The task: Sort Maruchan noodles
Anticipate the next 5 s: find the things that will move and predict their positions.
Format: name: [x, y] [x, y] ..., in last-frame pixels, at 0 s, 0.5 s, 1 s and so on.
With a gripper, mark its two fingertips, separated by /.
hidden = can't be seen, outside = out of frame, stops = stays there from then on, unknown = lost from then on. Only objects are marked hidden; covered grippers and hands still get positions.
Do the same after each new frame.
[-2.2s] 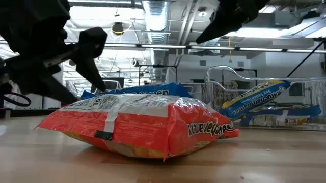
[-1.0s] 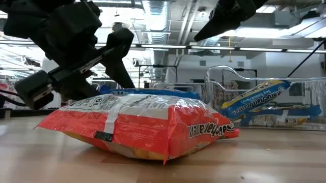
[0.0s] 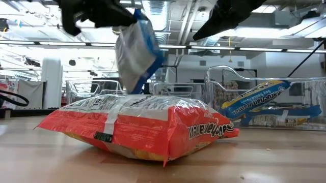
blue ramen packet: [139, 53] hidden hidden hidden hidden hidden hidden [201, 26] [226, 47] [252, 70] [255, 85]
robot's left gripper: [140, 23]/[140, 23] outside [203, 4]/[203, 4] [190, 48]/[190, 48] [182, 89]/[171, 92] [175, 123]/[166, 129] [158, 118]/[158, 118] [185, 26]/[185, 26] [231, 28]/[231, 28] [243, 43]/[246, 44] [190, 39]/[186, 35]
robot's right gripper: [195, 40]/[195, 40] [210, 16]/[210, 16] [217, 16]/[217, 16] [221, 33]/[222, 33] stops

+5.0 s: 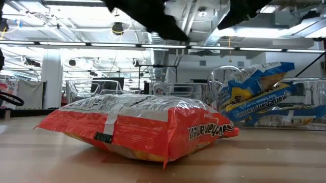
red-orange ramen packet: [141, 126] [141, 126] [141, 126] [141, 126] [141, 126] [140, 126] [140, 125] [136, 120] [131, 114] [106, 112] [95, 112]
robot's left gripper: [190, 39]/[186, 35] outside outside [110, 5]/outside [133, 47]/[113, 42] [177, 49]/[177, 49] [156, 79]/[156, 79] [146, 132]/[146, 132] [129, 122]/[129, 122] [120, 96]/[120, 96] [91, 82]/[86, 81]
robot's right gripper: [220, 31]/[220, 31] [219, 31]/[220, 31] [218, 33]/[219, 33] [211, 41]/[211, 40] stops

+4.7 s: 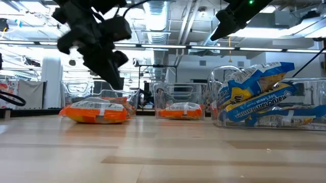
red-orange ramen packet: [95, 112] [95, 112] [95, 112] [107, 109] [118, 86] [139, 43] [166, 54] [183, 81] [179, 101] stops
robot's left gripper: [119, 88]/[118, 88] [84, 83]/[76, 80] [87, 103]/[80, 103] [93, 118]/[87, 123] [98, 114]/[98, 114] [125, 52]/[125, 52] [154, 61]/[154, 61] [173, 83]/[173, 84] [165, 69]/[168, 69] [138, 28]/[135, 19] [113, 13]/[107, 3]

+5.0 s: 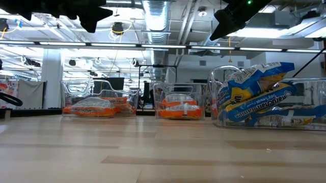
blue ramen packet: hidden hidden hidden hidden hidden [93, 113] [95, 114] [97, 115] [98, 115] [102, 114] [127, 83]
robot's left gripper: [113, 13]/[107, 3] [116, 21]/[110, 13] [82, 11]/outside outside outside [40, 125]/[40, 125] [79, 92]/[79, 92] [80, 90]/[78, 90] [83, 99]/[72, 103] [81, 115]/[68, 124] [97, 101]/[97, 101]
robot's right gripper: [211, 42]/[212, 42] [211, 42]/[212, 42] [211, 42]/[212, 42] [209, 45]/[210, 45] [210, 48]/[211, 48] [208, 49]/[209, 48] stops

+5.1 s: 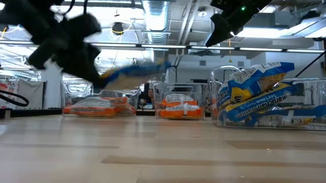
blue ramen packet: [132, 76] [184, 55] [245, 42] [281, 51] [296, 71] [310, 91] [313, 95] stops
robot's left gripper: [105, 88]/[105, 88] [151, 60]/[151, 60] [217, 55]/[217, 55] [243, 52]/[244, 54] [190, 51]/[188, 48] [102, 41]/[89, 31] outside outside [20, 121]/[20, 121] [88, 98]/[88, 98] [65, 89]/[63, 88]
robot's right gripper: [207, 48]/[207, 48] [210, 30]/[211, 30] [216, 15]/[216, 15] [217, 18]/[217, 18] [219, 27]/[220, 27] [210, 46]/[210, 46] [203, 56]/[203, 55] [201, 45]/[201, 45] stops

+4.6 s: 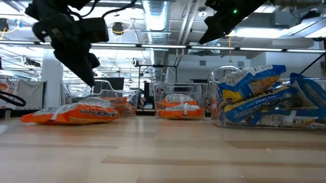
orange ramen packet: [72, 114] [72, 114] [76, 112] [84, 107] [93, 102] [116, 67] [111, 78] [104, 91] [100, 99] [97, 102] [97, 102]
robot's left gripper: [92, 86]/[92, 86] [62, 90]/[58, 88] [51, 106]/[37, 108] [59, 115]/[46, 122] [64, 110]/[64, 111] [114, 46]/[114, 46] [100, 69]/[100, 69] [99, 70]/[101, 72] [109, 62]/[109, 58] [108, 47]/[108, 47] [83, 55]/[83, 55]
robot's right gripper: [200, 45]/[201, 45] [200, 45]/[200, 45] [200, 45]/[200, 45] [200, 45]/[200, 45] [200, 45]/[200, 45] [200, 45]/[200, 45] [201, 48]/[201, 48] [201, 48]/[201, 48] [202, 49]/[202, 49] [202, 49]/[202, 49] [204, 51]/[204, 51]

